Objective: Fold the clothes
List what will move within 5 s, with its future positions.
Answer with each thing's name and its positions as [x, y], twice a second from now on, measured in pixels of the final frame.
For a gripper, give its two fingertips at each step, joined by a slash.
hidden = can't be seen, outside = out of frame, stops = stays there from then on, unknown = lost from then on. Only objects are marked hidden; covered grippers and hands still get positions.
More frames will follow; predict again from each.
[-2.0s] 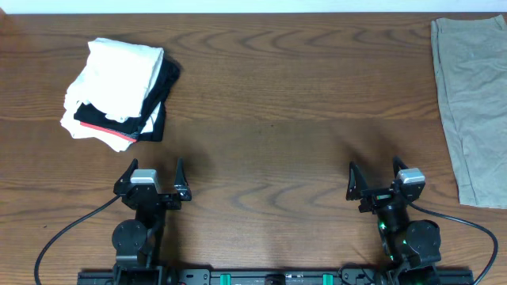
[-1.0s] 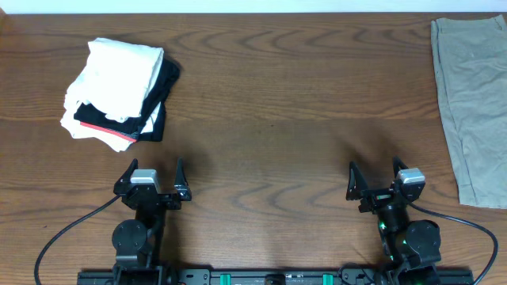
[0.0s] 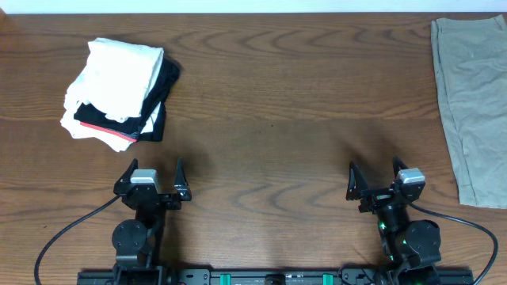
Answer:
robot's left gripper: [138, 160]/[180, 160] [138, 160]/[180, 160] [147, 159]/[188, 161] [145, 134]/[188, 137] [206, 108]/[246, 115] [254, 80]/[294, 91] [259, 69]/[298, 81] stops
robot's right gripper: [352, 162]/[391, 158] [352, 162]/[391, 158] [352, 162]/[391, 158] [352, 162]/[391, 158] [352, 162]/[391, 158] [352, 162]/[391, 158] [352, 162]/[391, 158] [352, 162]/[391, 158] [358, 157]/[398, 154] [396, 128]/[446, 133] [416, 80]/[465, 90]

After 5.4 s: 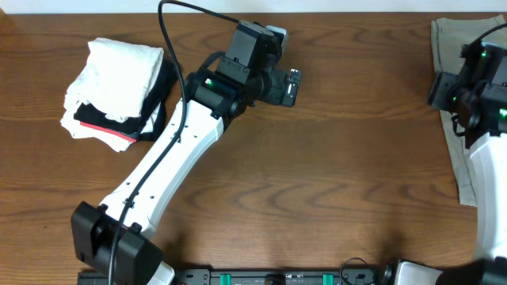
khaki shorts: [485, 111] [485, 111] [485, 111] [484, 111] [477, 113] [443, 117] [394, 138] [345, 158] [326, 164] [328, 160] [330, 157]
robot's right gripper: [437, 81]/[466, 88] [464, 73]/[464, 73] [465, 65]/[465, 65] [455, 81]/[455, 81] [442, 91]/[442, 91] [380, 102]/[380, 102] [299, 146]/[299, 146] [283, 185]/[283, 185] [312, 176]/[312, 176] [360, 167]/[360, 167] [376, 147]/[376, 147]

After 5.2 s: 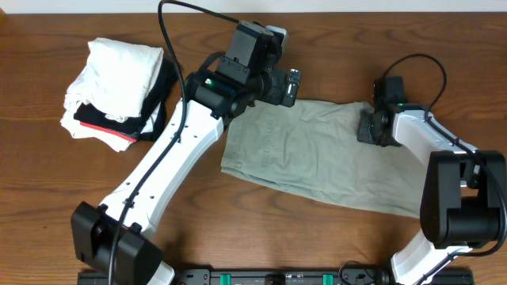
robot's left gripper: [259, 70]/[298, 81] [259, 70]/[298, 81] [259, 70]/[298, 81] [259, 70]/[298, 81] [259, 70]/[298, 81] [259, 70]/[298, 81] [251, 84]/[290, 94] [185, 127]/[210, 123] [186, 152]/[223, 140] [191, 151]/[227, 138] [191, 151]/[227, 138]
robot's right gripper: [371, 135]/[371, 135] [361, 135]/[361, 135] [378, 139]/[390, 141] [381, 150]/[397, 152] [381, 152]/[397, 155] [386, 158]/[403, 162] [384, 165]/[400, 170] [405, 175]/[426, 187] [417, 171]/[438, 188] [405, 183]/[417, 197] [405, 187]/[414, 201]

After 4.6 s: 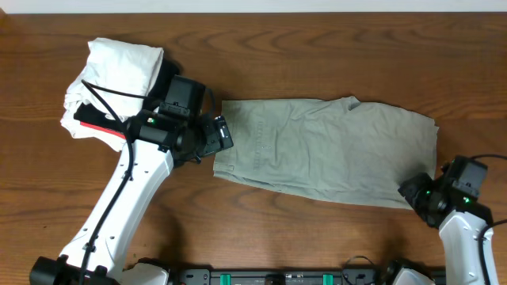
robot's left gripper: [191, 151]/[227, 138] [191, 151]/[227, 138] [191, 151]/[227, 138] [191, 151]/[227, 138] [191, 150]/[227, 137] [192, 151]/[225, 140] [201, 160]/[233, 146] [212, 164]/[230, 154] [205, 164]/[223, 153] [207, 170]/[224, 160] [208, 164]/[226, 155]
robot's right gripper: [404, 184]/[415, 198] [406, 186]/[414, 200] [409, 187]/[414, 196] [413, 184]/[419, 194] [414, 185]/[417, 190] [413, 166]/[413, 166] [409, 161]/[409, 161] stops

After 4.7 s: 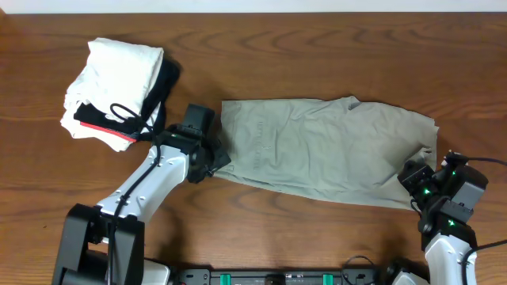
khaki shorts: [326, 150] [326, 150] [326, 150] [326, 150] [326, 150] [326, 150] [326, 150] [326, 150] [326, 149] [326, 148] [327, 140]
robot's left gripper: [207, 169]/[225, 158] [208, 164]/[225, 156] [209, 165]/[224, 159] [208, 169]/[223, 163] [208, 168]/[225, 160] [216, 167]/[228, 162] [219, 166]/[228, 162] [224, 163]/[225, 162] [228, 134]/[228, 134] [234, 88]/[235, 87] [244, 60]/[244, 60]
robot's right gripper: [408, 163]/[408, 163] [408, 163]/[408, 163] [407, 164]/[407, 164] [407, 164]/[407, 164] [407, 163]/[407, 164] [407, 163]/[407, 164] [407, 163]/[407, 164] [407, 163]/[407, 163] [415, 147]/[415, 147] [434, 124]/[434, 124] [456, 84]/[456, 84]

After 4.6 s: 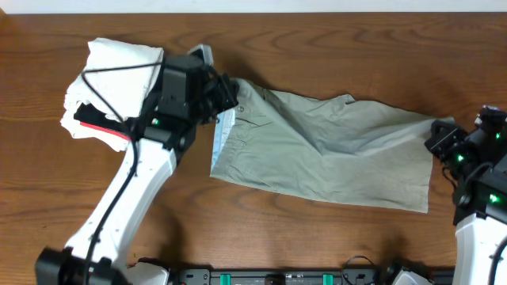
khaki shorts: [326, 147] [327, 138] [329, 130] [330, 123] [330, 120] stops
robot's left gripper: [236, 81]/[237, 81] [245, 51]/[245, 51] [245, 37]/[246, 36] [240, 37]/[242, 36] [232, 32]/[259, 22] [206, 66]/[239, 58] [207, 86]/[229, 83] [223, 79]/[248, 80] [229, 93]/[251, 94] [236, 95]/[258, 95] [238, 98]/[258, 99]
robot's right gripper: [436, 120]/[436, 120] [462, 72]/[462, 72] [454, 55]/[454, 55] [441, 49]/[441, 49] [421, 34]/[450, 50] [405, 68]/[433, 82] [412, 106]/[415, 108] [433, 129]/[443, 134] [430, 150]/[440, 156] [439, 158]/[449, 165] [439, 156]/[451, 165]

